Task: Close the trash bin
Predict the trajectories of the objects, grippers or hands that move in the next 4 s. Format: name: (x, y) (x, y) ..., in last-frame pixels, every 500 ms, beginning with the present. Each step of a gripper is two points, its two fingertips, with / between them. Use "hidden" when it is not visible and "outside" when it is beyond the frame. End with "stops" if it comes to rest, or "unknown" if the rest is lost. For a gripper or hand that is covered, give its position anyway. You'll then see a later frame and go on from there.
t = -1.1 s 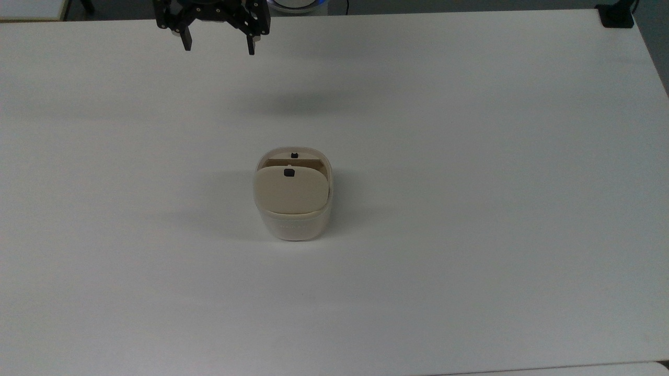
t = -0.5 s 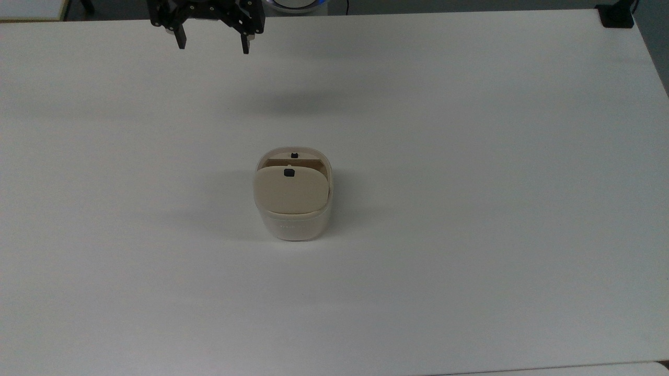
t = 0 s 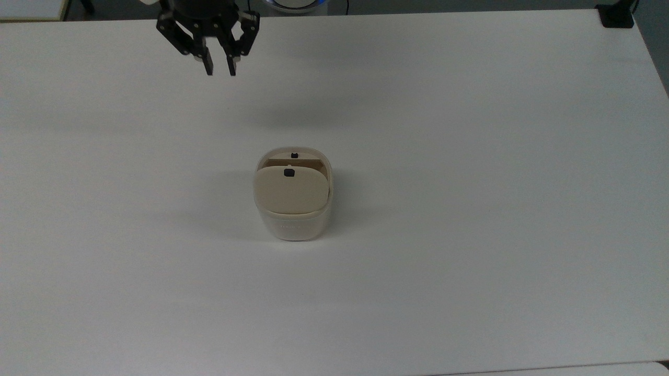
gripper: (212, 71)/(235, 72) (260, 141)/(260, 141) (284, 190)/(285, 190) (293, 175)/(293, 175) (297, 172)/(297, 172) (298, 172)/(298, 172) (298, 173)/(299, 173) (288, 139)/(290, 139) (233, 46)/(272, 46)

